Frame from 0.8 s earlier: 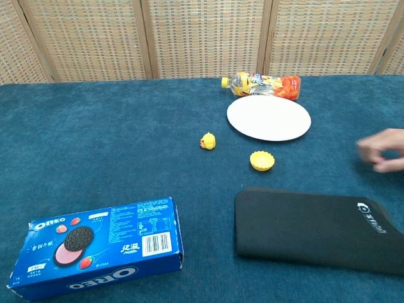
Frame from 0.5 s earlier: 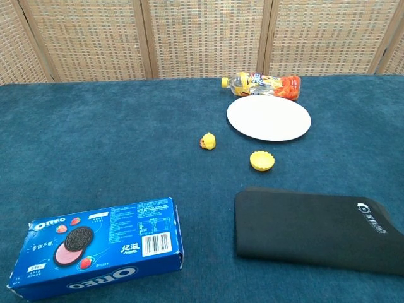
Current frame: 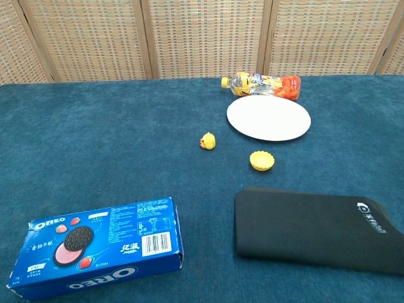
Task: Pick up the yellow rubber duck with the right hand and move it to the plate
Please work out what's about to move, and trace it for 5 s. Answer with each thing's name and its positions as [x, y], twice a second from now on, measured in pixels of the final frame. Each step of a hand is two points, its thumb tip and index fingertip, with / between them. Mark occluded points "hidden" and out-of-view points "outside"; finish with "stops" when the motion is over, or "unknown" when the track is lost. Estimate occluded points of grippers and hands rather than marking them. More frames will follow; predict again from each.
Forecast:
yellow rubber duck: [208, 141] [208, 141] [208, 141] [208, 141] [208, 141] [208, 141] [208, 141] [208, 141] [207, 143] [201, 133] [219, 124]
robot hand: outside outside [299, 95]/[283, 51] [239, 111]/[224, 74] [214, 128]/[203, 99] [211, 140]/[203, 118] [211, 146]/[204, 128] [214, 150]/[208, 134] [210, 151]/[206, 136] [204, 140]/[201, 125] [223, 132]/[218, 116]

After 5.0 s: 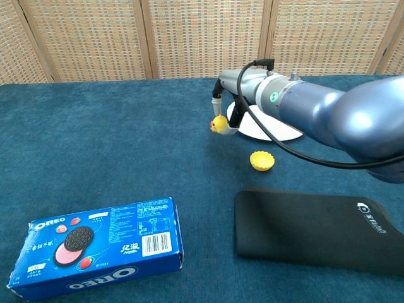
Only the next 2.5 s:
yellow rubber duck: [219, 124] [249, 139] [257, 147] [264, 151] [264, 155] [263, 158]
robot hand: [223, 132]/[218, 116] [254, 147]/[247, 130] [263, 156]/[256, 138] [269, 160]/[262, 143] [271, 160]/[262, 139] [272, 159]/[261, 135]

